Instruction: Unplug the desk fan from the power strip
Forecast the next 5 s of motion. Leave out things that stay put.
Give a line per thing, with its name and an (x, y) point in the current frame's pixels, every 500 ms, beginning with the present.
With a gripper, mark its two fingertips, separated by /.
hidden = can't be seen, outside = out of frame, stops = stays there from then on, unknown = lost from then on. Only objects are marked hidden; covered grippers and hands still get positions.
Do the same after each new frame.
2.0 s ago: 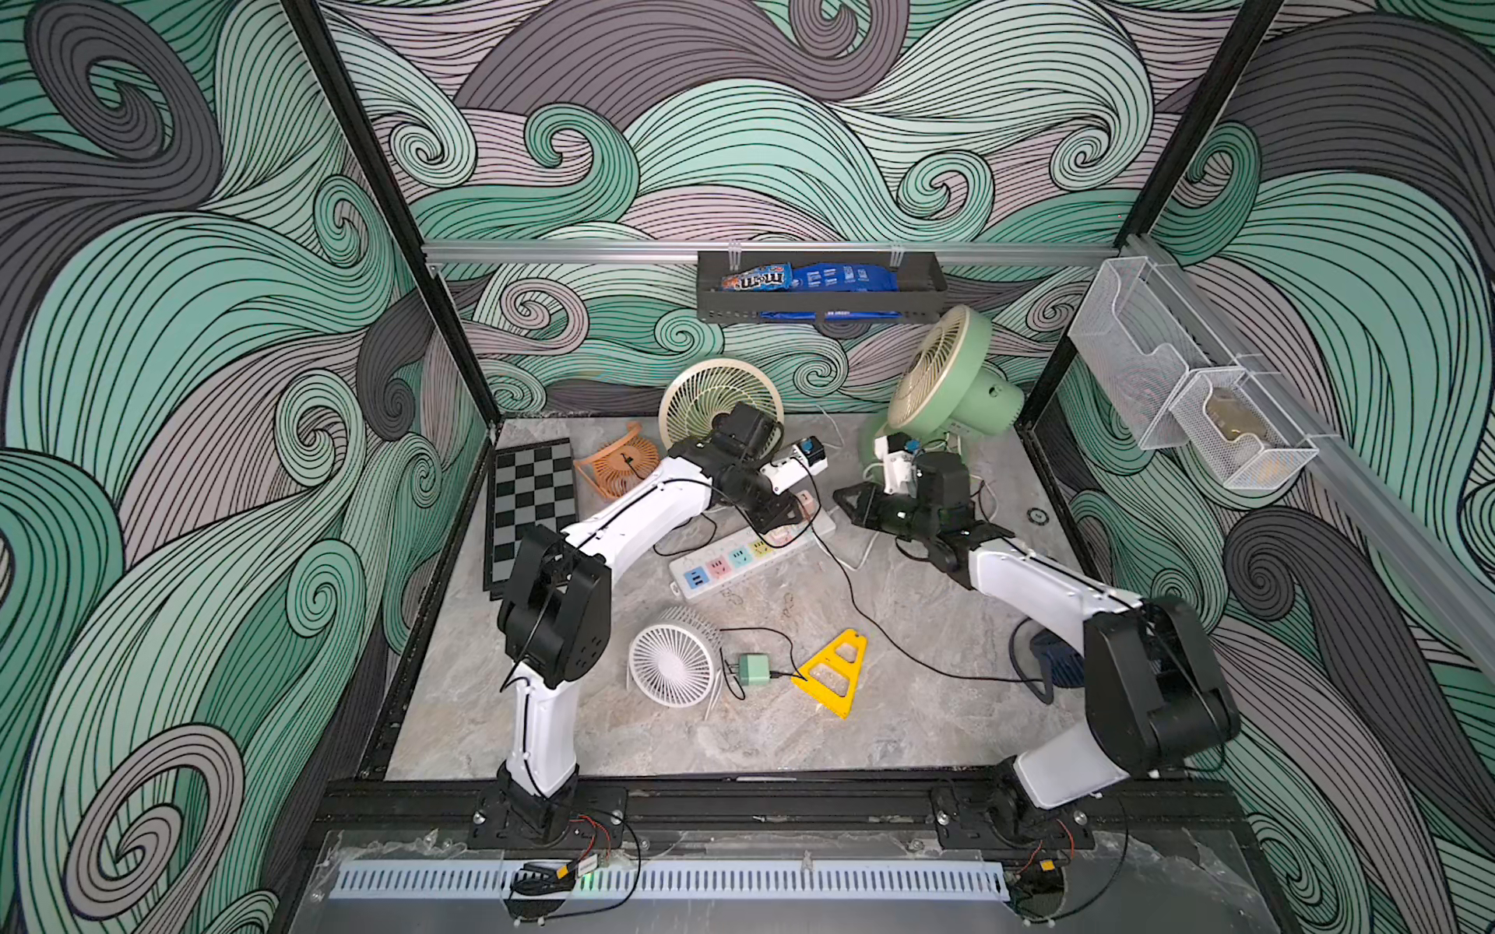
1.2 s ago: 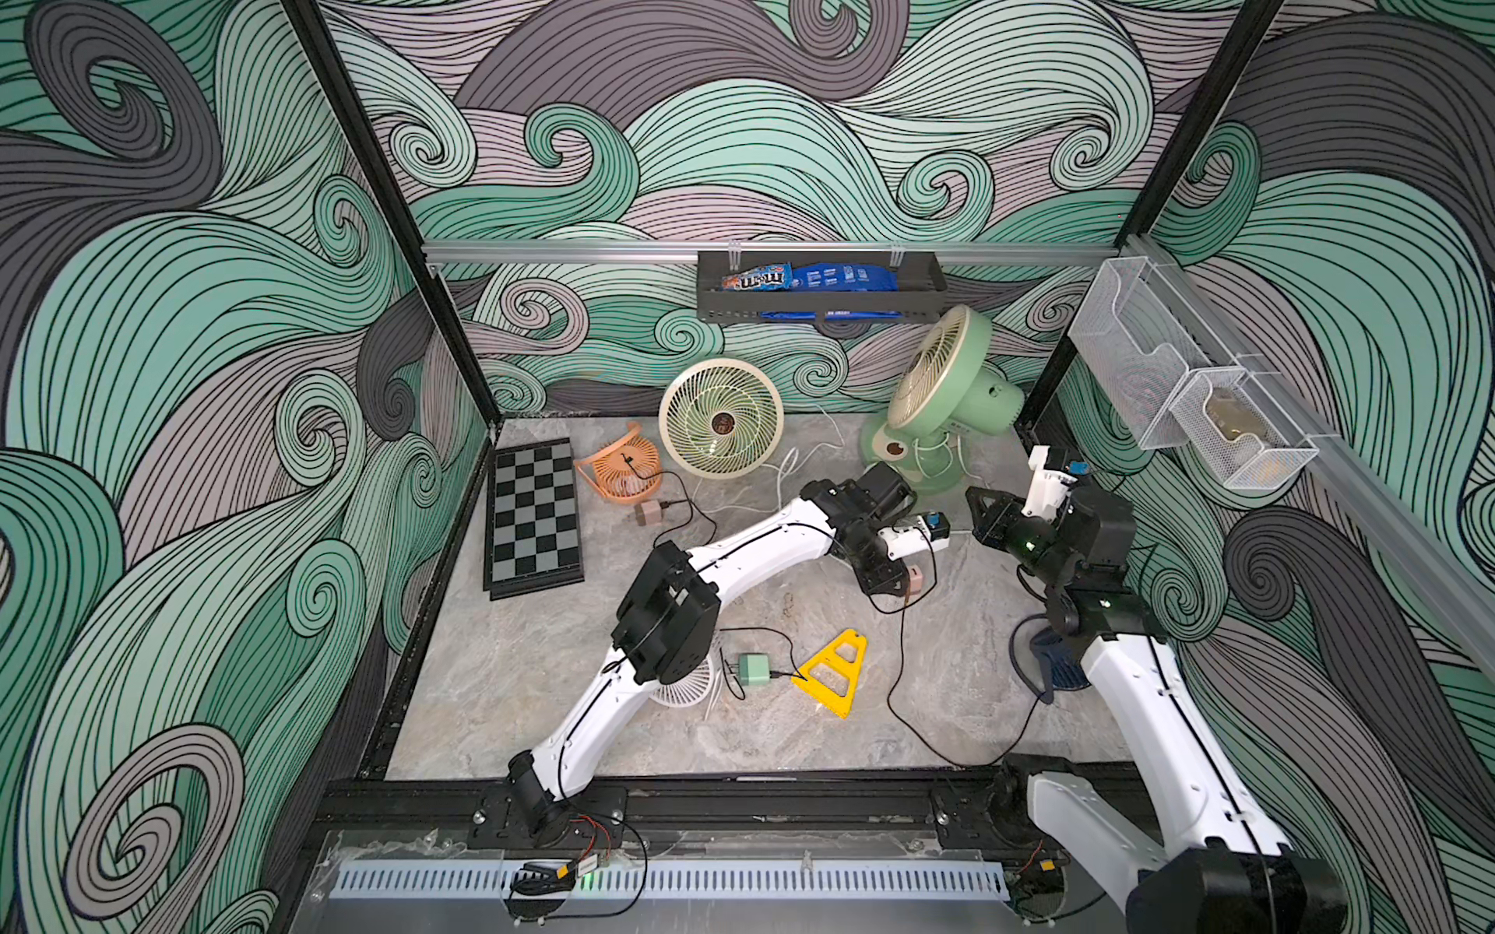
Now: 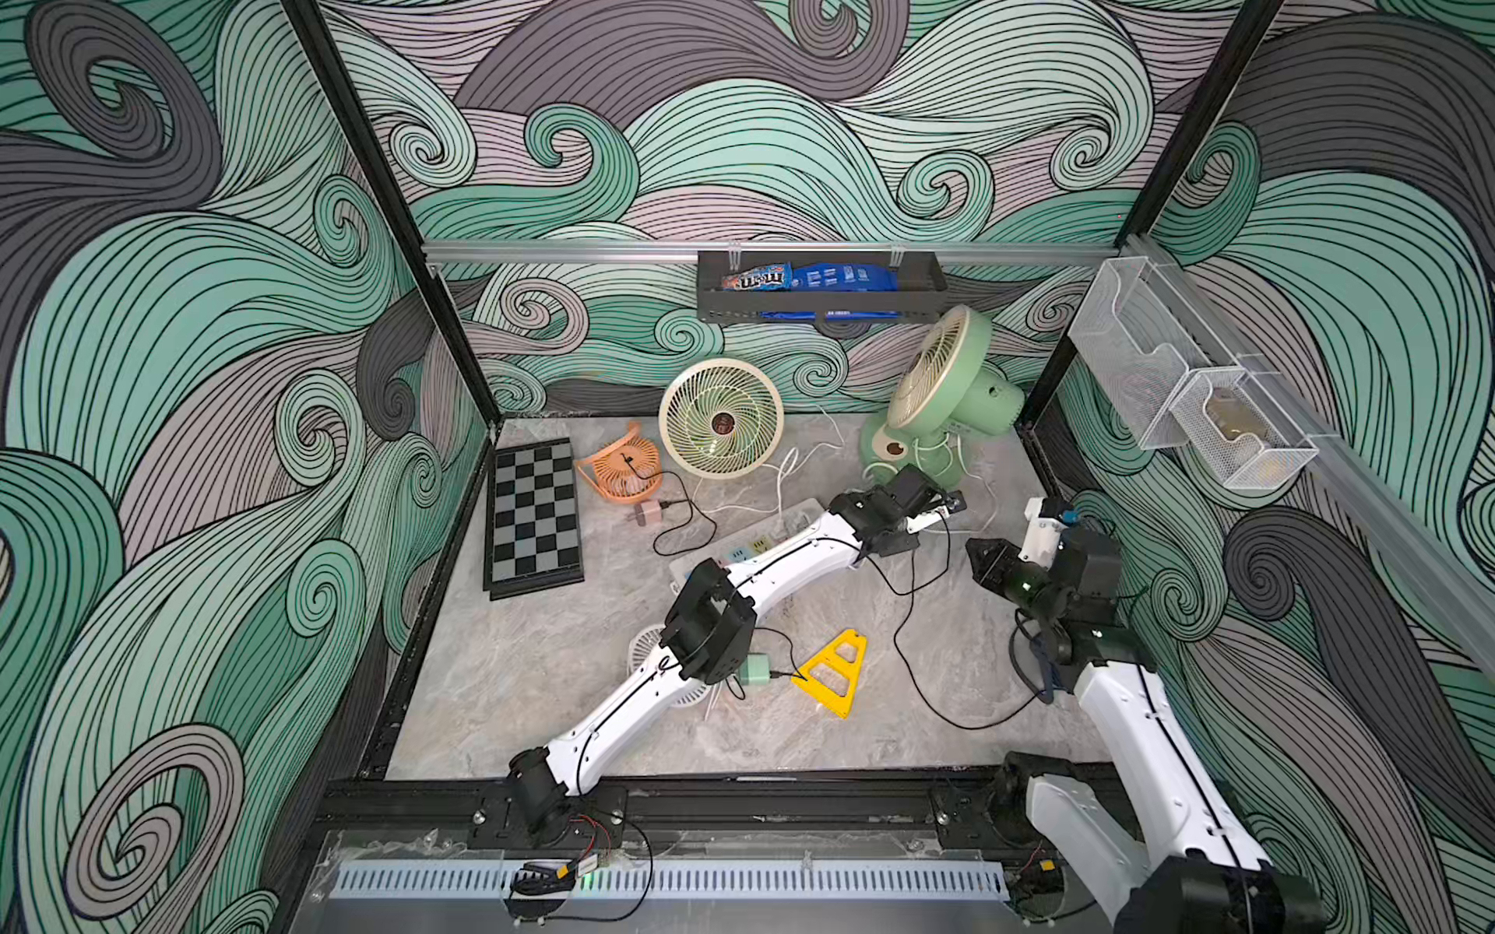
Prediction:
robot's left gripper: (895, 508)/(900, 521) (882, 480)/(887, 492) (904, 509)/(908, 522) (910, 527)/(914, 540) (901, 541)/(906, 556) (889, 536)/(897, 570) (855, 490)/(868, 519) (766, 485)/(784, 505) (751, 501)/(769, 522) (757, 500)/(774, 521) (761, 512)/(778, 533)
robot's right gripper: (970, 541)/(976, 545) (941, 571)/(949, 575) (935, 578)/(944, 584) (941, 571)/(952, 579) (946, 563)/(960, 573) (942, 541)/(958, 551) (896, 530)/(910, 536) (837, 541)/(845, 543) (805, 544)/(807, 544) (796, 536)/(797, 536) (796, 537)/(797, 537)

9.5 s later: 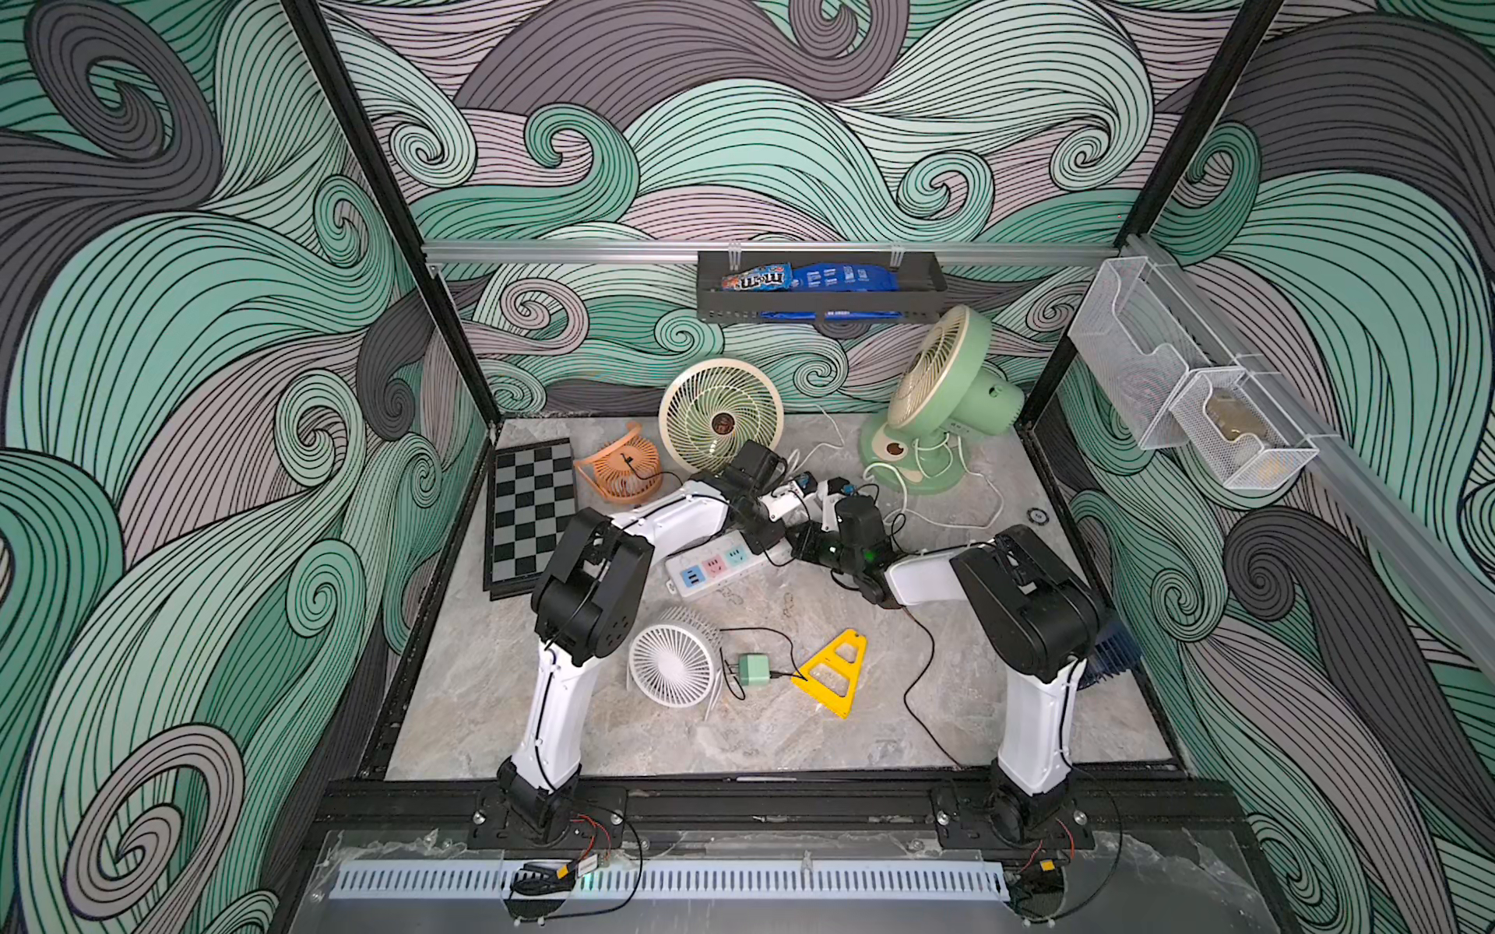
robot's left gripper: (776, 528)/(779, 533) (776, 528)/(779, 533) (777, 527)/(780, 532) (782, 504)/(785, 510) (764, 466)/(768, 470) (757, 472)/(761, 476) (750, 482)/(759, 491) (749, 471)/(764, 487) (775, 479)/(786, 494) (775, 498)/(785, 513) (780, 509)/(788, 525)
robot's right gripper: (787, 533)/(789, 533) (787, 533)/(788, 534) (787, 534)/(788, 534) (786, 533)/(787, 533) (782, 538)/(784, 539) (802, 493)/(806, 494) (830, 494)/(836, 496) (827, 509)/(832, 510) (824, 515)/(827, 516) (815, 520)/(817, 521) (813, 523)/(814, 523)

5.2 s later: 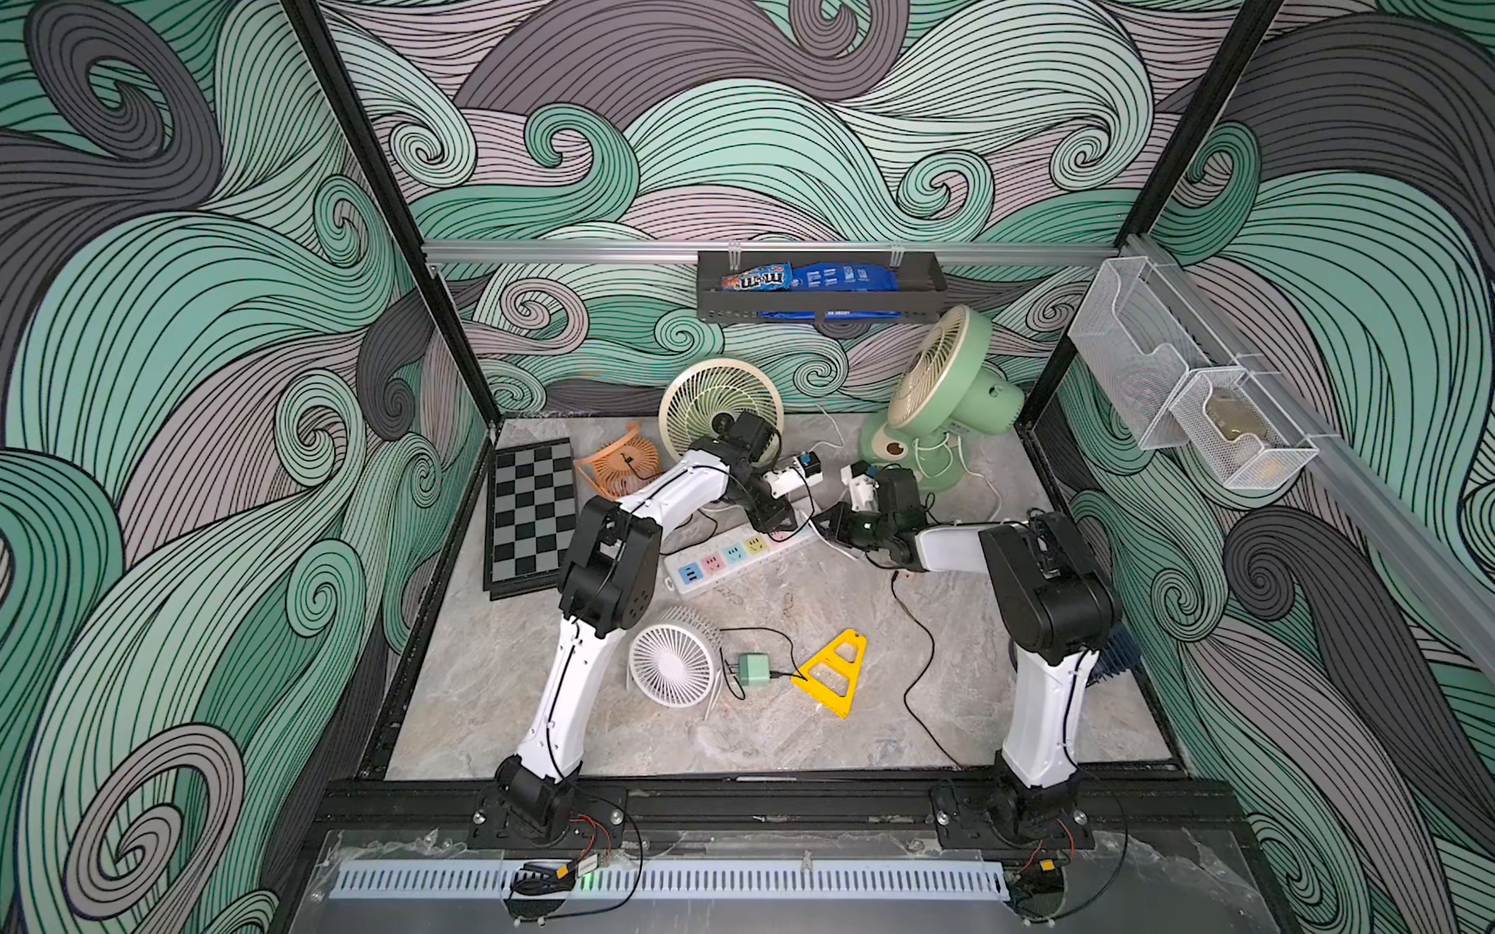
robot's left gripper: (787, 513)/(794, 528) (794, 516)/(797, 523) (795, 517)/(797, 522) (794, 515)/(796, 520) (794, 513)/(796, 517) (794, 513)/(796, 518) (794, 514)/(796, 519) (793, 513)/(795, 518) (793, 513)/(795, 518) (793, 502)/(796, 506) (803, 480)/(806, 484)
robot's right gripper: (811, 522)/(813, 523) (811, 521)/(813, 522) (811, 520)/(812, 521) (810, 520)/(811, 520) (810, 520)/(812, 521) (810, 520)/(811, 521) (808, 521)/(810, 522) (808, 521)/(810, 522) (808, 521)/(809, 522) (807, 521)/(810, 521) (849, 479)/(855, 482)

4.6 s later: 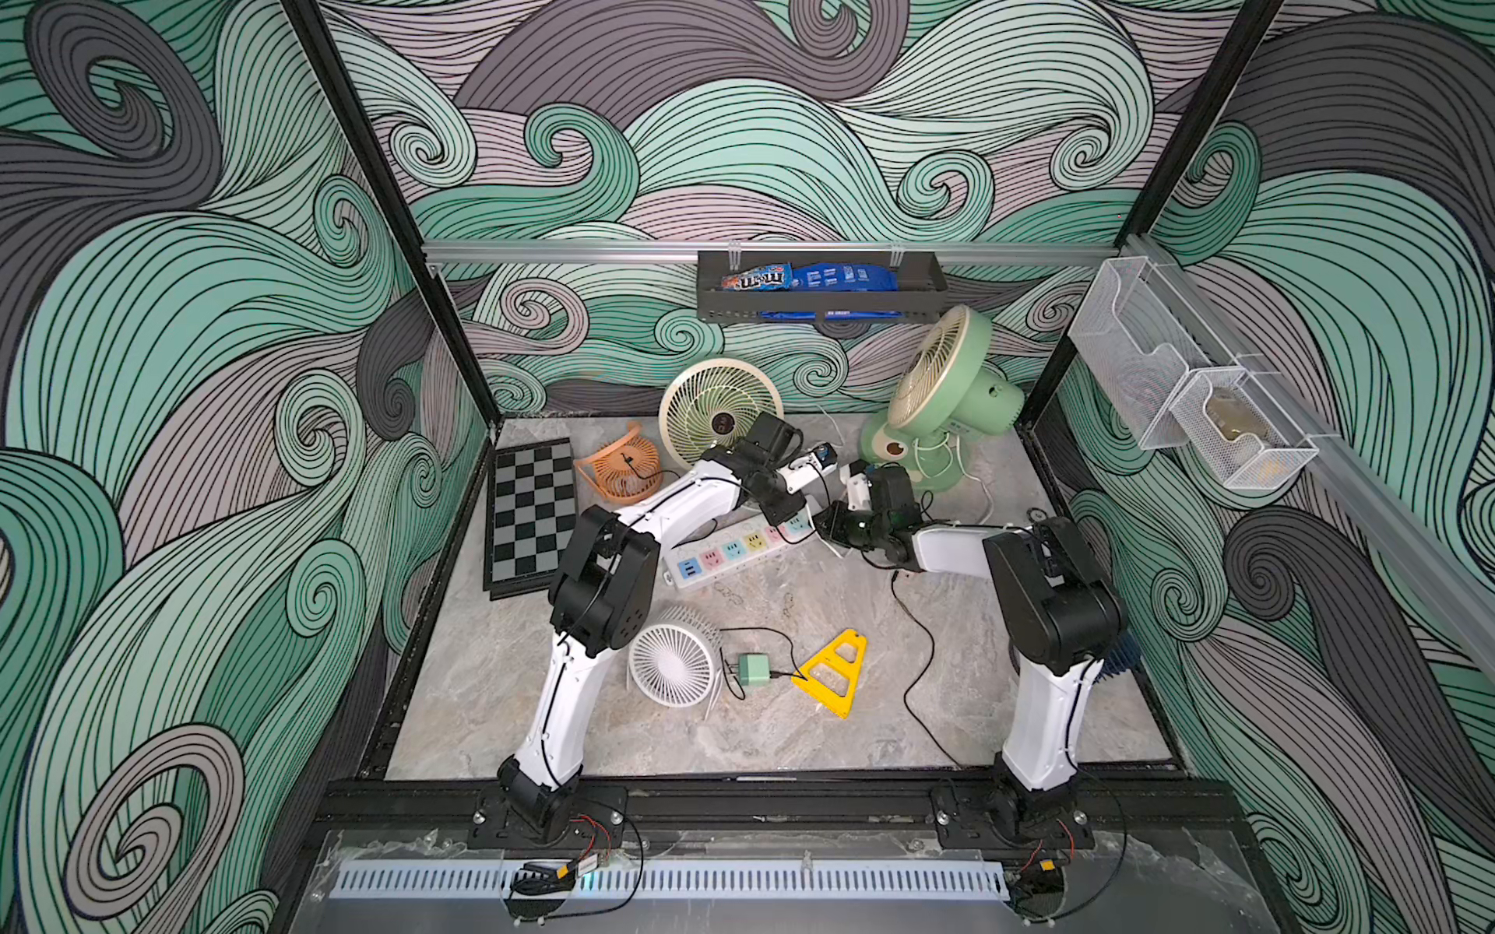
white plug of green fan: hidden hidden hidden hidden hidden hidden (922, 500) (953, 500) (946, 504) stops
robot's left gripper: (795, 499)/(797, 503) (811, 474)/(815, 478) (837, 483)/(840, 487) (851, 513)/(854, 517) (857, 515)/(860, 519) (854, 517)/(857, 523) (841, 503)/(856, 528) (789, 494)/(807, 517) (720, 468)/(748, 491) (638, 465)/(679, 483) (578, 540)/(623, 546)
robot's right gripper: (811, 521)/(813, 522) (869, 475)/(875, 479) (892, 498)/(899, 501) (880, 515)/(896, 519) (867, 532)/(879, 535) (872, 528)/(872, 528) (939, 505)/(940, 505) (960, 504)/(961, 505) (958, 502)/(966, 510) (985, 454)/(1015, 469) (967, 504)/(1014, 513)

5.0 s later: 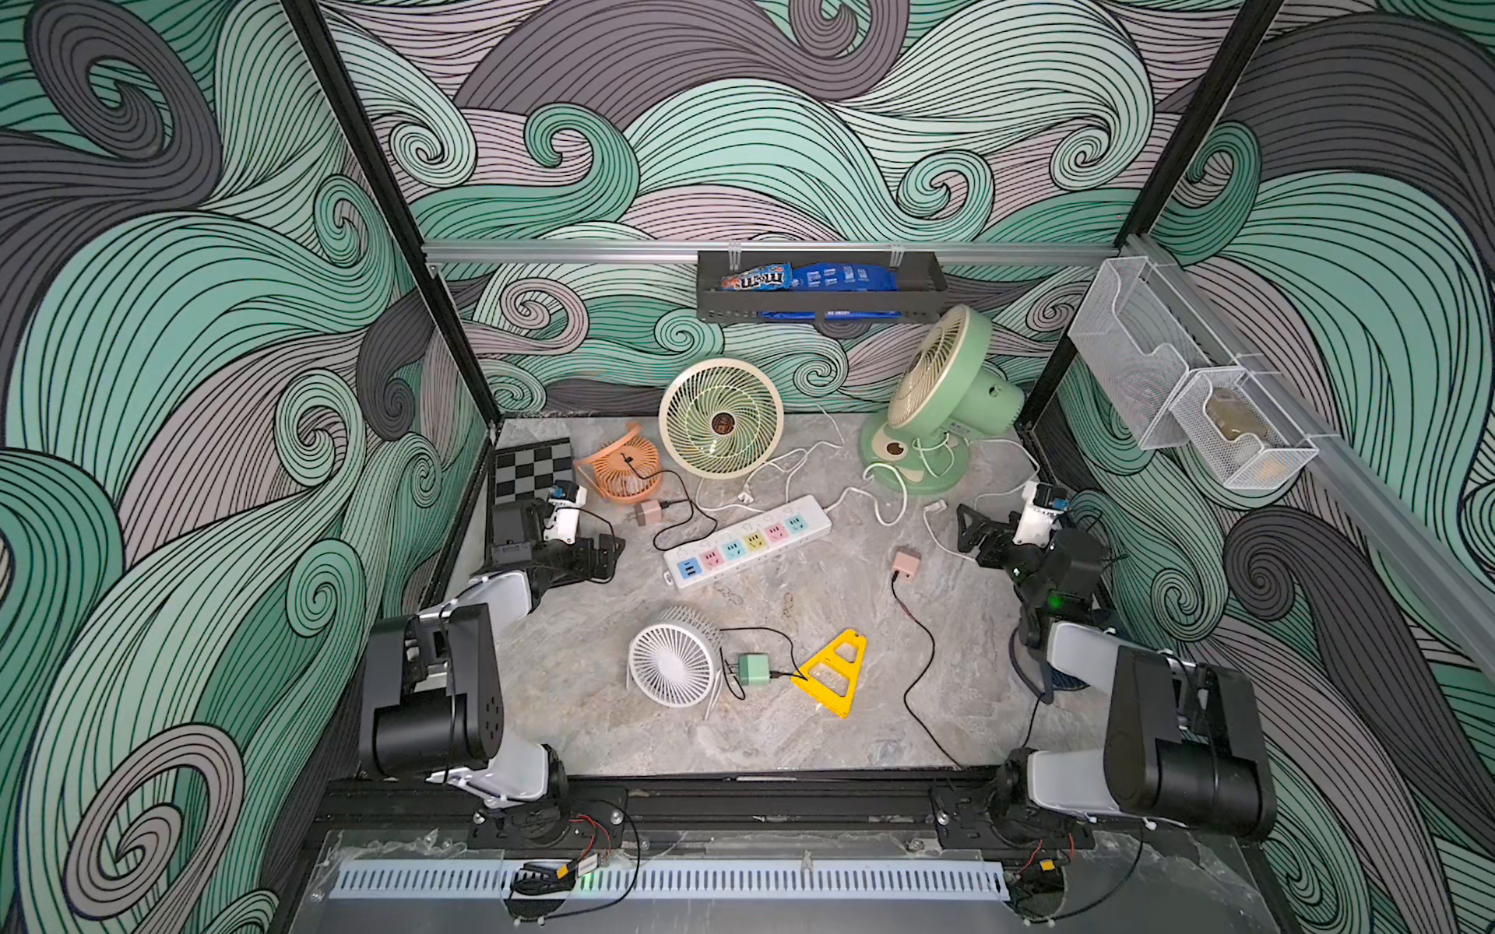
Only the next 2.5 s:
robot's right gripper: (963, 506)/(1010, 513) (951, 507)/(1004, 507) (923, 541)/(975, 534) (925, 527)/(979, 523) stops

